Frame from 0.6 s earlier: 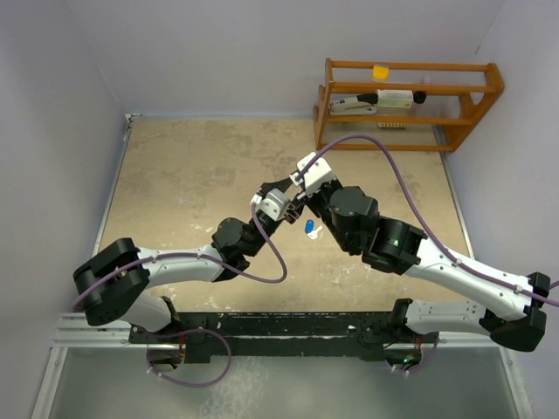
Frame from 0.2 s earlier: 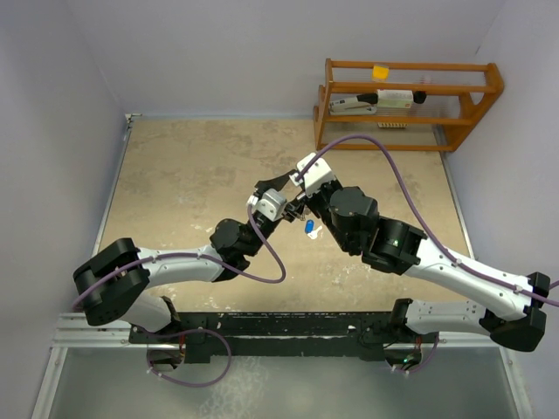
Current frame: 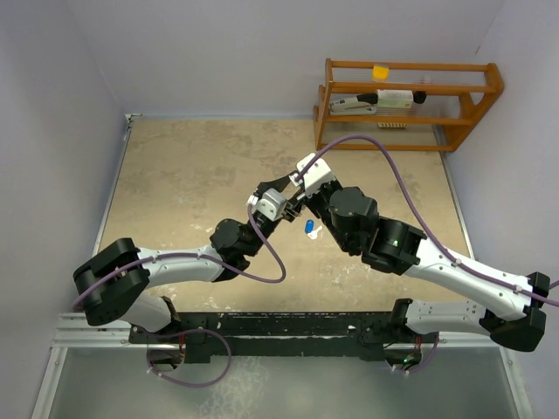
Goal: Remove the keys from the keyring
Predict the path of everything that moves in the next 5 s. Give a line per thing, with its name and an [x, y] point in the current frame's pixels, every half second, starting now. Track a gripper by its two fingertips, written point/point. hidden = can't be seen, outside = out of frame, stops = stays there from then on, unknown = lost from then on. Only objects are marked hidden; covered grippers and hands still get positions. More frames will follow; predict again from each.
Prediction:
metal keyring: [296, 207] [296, 207] [296, 206] [294, 206] [288, 202] [280, 199] hidden hidden hidden hidden hidden
robot's left gripper: [299, 172]/[310, 180] [304, 176]/[306, 177] [305, 176]/[306, 177] [302, 175]/[304, 176] [297, 171]/[299, 172] [288, 174]/[290, 175] [264, 198]/[266, 199] [245, 205]/[247, 205] [242, 197]/[244, 198] [250, 192]/[251, 192] [244, 203]/[258, 204]
robot's right gripper: [312, 177]/[312, 177] [312, 178]/[312, 178] [312, 177]/[313, 177] [311, 181]/[311, 181] [307, 185]/[307, 185] [311, 188]/[311, 188] [331, 177]/[331, 177] [317, 185]/[317, 185] [296, 194]/[296, 193] [299, 191]/[299, 191] [295, 189]/[302, 186]

